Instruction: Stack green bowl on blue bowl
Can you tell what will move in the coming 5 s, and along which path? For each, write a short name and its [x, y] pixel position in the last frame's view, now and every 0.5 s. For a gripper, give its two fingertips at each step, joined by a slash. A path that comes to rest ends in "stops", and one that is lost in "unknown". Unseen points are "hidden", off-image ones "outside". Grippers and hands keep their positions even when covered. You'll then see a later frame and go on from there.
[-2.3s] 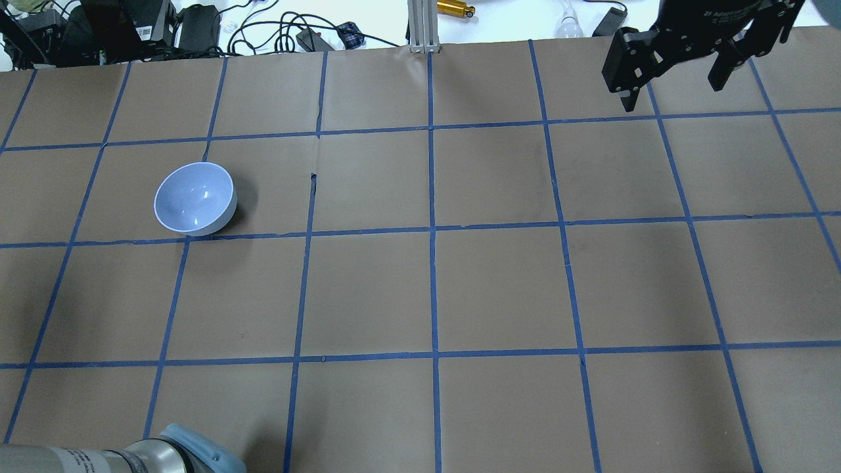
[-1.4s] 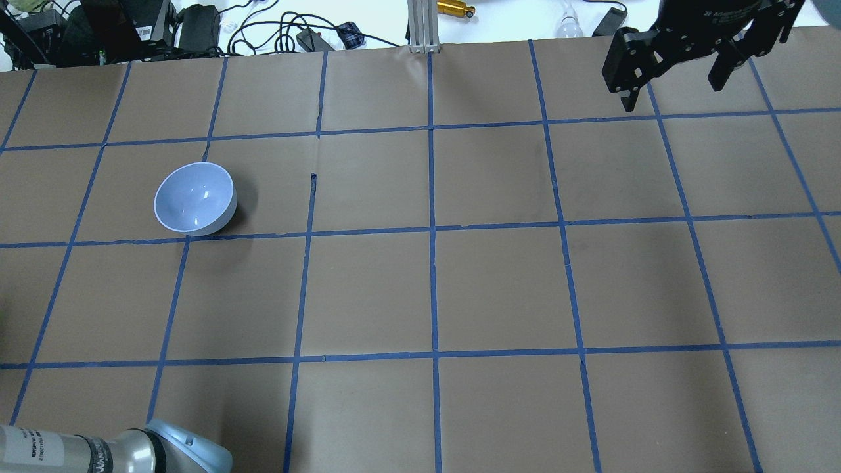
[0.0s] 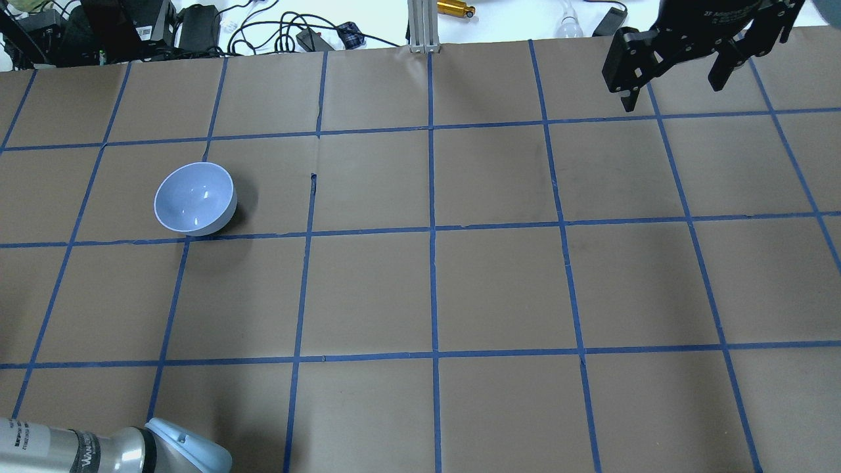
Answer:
green bowl: hidden hidden hidden hidden hidden hidden hidden hidden [12, 175] [119, 161] [148, 169]
left gripper: outside outside outside outside outside outside outside outside outside [112, 201]/[103, 181] [132, 205]/[127, 188]

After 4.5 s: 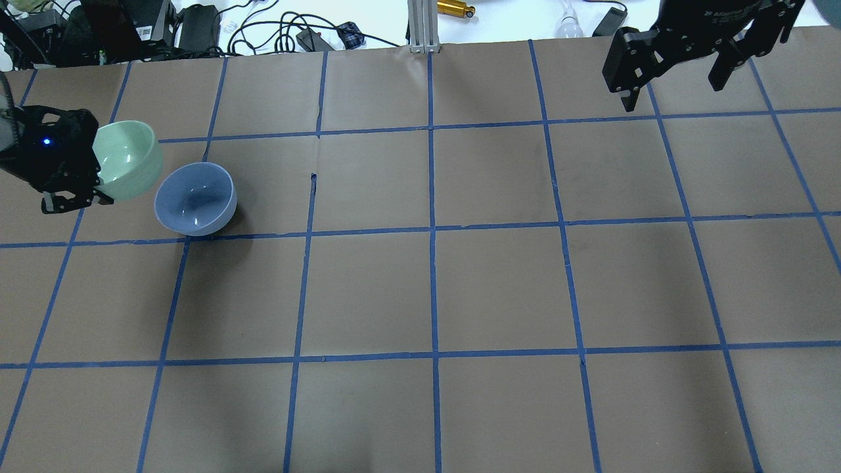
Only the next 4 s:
green bowl: [125, 160] [149, 170] [173, 179] [193, 188] [193, 195] stops
left gripper: [112, 201]/[103, 181] [133, 206]/[128, 189] [154, 210]/[154, 196] [172, 215]/[175, 201] [169, 220]/[176, 187] [183, 213]/[187, 159] [203, 193]/[210, 142] [191, 171]/[224, 144] [180, 148]/[238, 145]

